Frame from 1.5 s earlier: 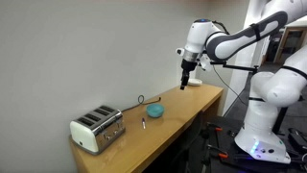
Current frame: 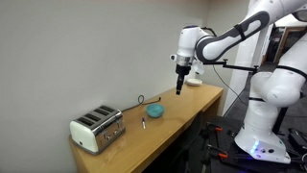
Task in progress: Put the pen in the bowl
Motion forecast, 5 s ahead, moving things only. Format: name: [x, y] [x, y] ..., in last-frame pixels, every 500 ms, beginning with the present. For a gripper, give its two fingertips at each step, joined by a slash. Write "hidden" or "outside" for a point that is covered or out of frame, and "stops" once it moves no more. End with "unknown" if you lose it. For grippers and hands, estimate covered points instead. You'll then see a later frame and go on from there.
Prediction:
purple and white pen: [143, 123] [143, 123] [143, 123] [143, 123] [143, 123] [143, 123] [143, 121] [143, 118] [145, 112] [152, 109] [155, 108]
gripper: [179, 87]/[178, 94] [162, 98]/[156, 103] [150, 109]/[141, 112] [149, 116]/[139, 118] [150, 119]/[140, 121] [149, 124]/[141, 125] [145, 125]/[143, 126] [144, 123]/[143, 123] [146, 115]/[145, 115] [152, 112]/[151, 112] [156, 109]/[155, 109]

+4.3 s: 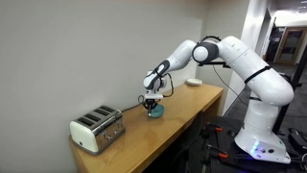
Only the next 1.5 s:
gripper: [150, 113]/[148, 113] [154, 110]/[153, 110] [157, 108]/[153, 108] [158, 101]/[149, 102]

